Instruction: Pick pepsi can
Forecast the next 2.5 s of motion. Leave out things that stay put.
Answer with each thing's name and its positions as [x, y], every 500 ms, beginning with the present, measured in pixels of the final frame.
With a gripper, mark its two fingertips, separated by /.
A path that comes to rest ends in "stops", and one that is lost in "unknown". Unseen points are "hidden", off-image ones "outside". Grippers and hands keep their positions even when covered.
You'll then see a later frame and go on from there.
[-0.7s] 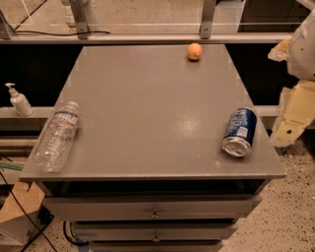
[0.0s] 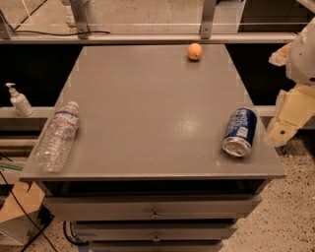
robot gripper: [269, 143]/[270, 61] [257, 146]/[265, 75] [247, 147]/[259, 87] [238, 149]/[247, 101] [230, 149]/[239, 111] [228, 146]/[238, 108]

